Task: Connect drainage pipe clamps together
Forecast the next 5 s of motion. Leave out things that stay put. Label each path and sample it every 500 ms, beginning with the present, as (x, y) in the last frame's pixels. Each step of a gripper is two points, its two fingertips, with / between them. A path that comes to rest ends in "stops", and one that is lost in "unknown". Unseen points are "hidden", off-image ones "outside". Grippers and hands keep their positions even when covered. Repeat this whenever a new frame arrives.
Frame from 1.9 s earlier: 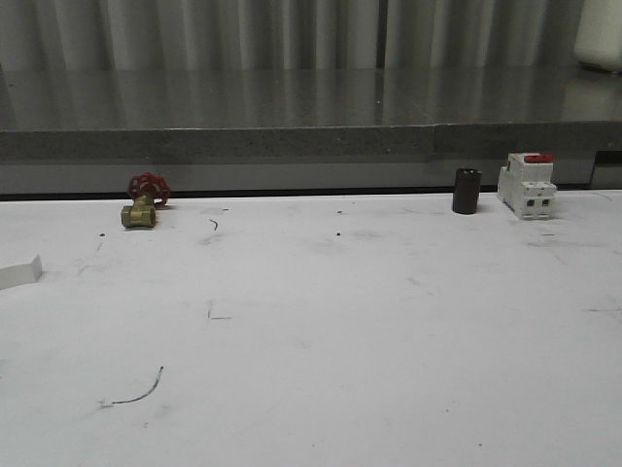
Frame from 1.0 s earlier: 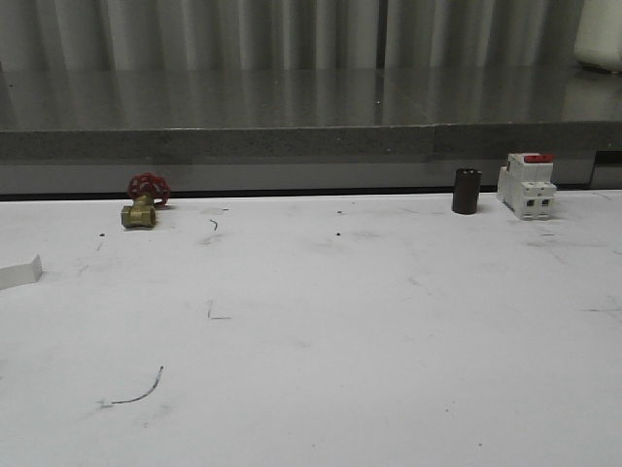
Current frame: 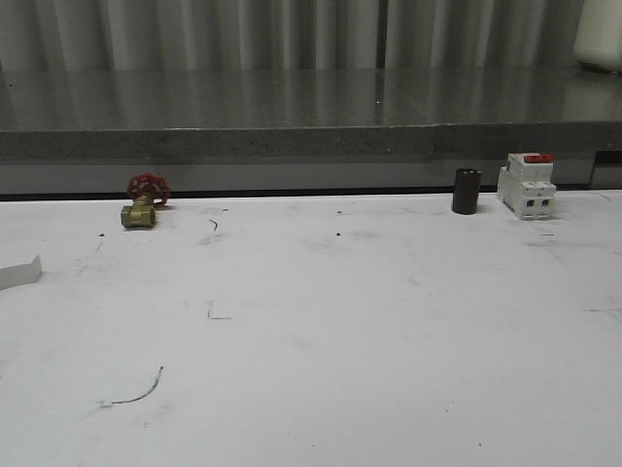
white half-ring pipe clamp: (8, 280) (8, 280) (8, 280) (8, 280) (8, 280) (8, 280) (8, 280) (9, 283) (59, 264) (146, 228) (210, 225)
robot's left gripper: outside outside outside outside outside outside outside outside outside (38, 252)/(58, 253) (186, 244)/(206, 243)

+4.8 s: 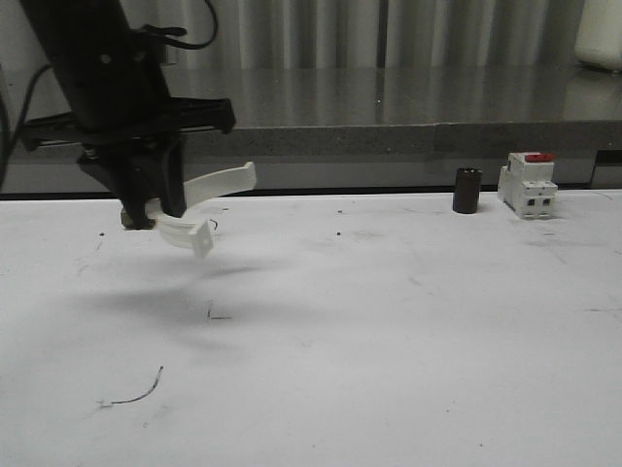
white half-ring pipe clamp: (197, 207) (228, 251) (252, 288) (252, 298) stops
robot's left gripper: (144, 228)/(164, 227) (214, 289)/(234, 288) (217, 304)/(237, 302) (206, 305)/(246, 303) (184, 158)/(229, 160) (70, 58)/(70, 58) outside outside stops

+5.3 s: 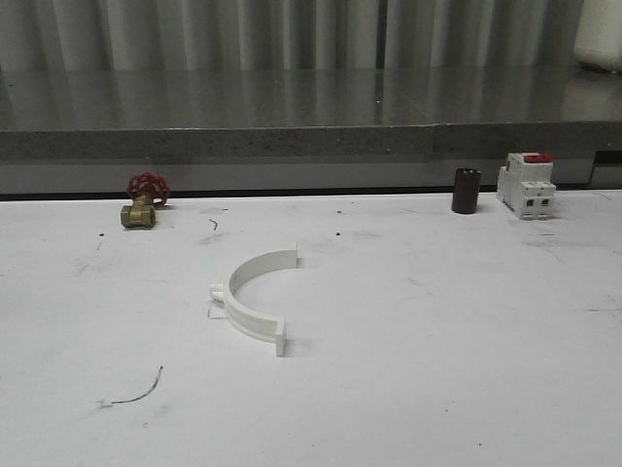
white half-ring pipe clamp: hidden hidden hidden hidden hidden hidden (614, 90) (445, 126) (350, 228) (345, 265) (341, 276)
robot's right gripper: outside outside outside outside outside outside outside (474, 140)/(502, 141) (369, 236)/(394, 237) (366, 283)/(391, 285) (357, 289)/(381, 292)

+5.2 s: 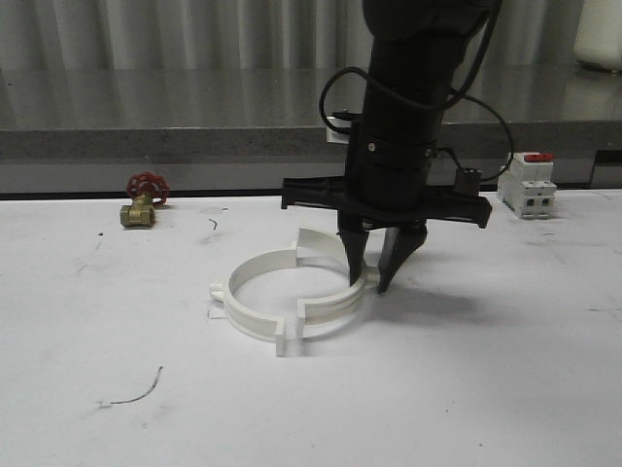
white half-ring pipe clamp: (339, 281) (338, 293) (338, 296) stops
robot's right gripper: (355, 288)/(380, 291) (357, 300)/(381, 303) (356, 302)/(383, 305) (334, 294)/(392, 303) (370, 169)/(408, 174) (505, 91)/(505, 91) outside outside stops

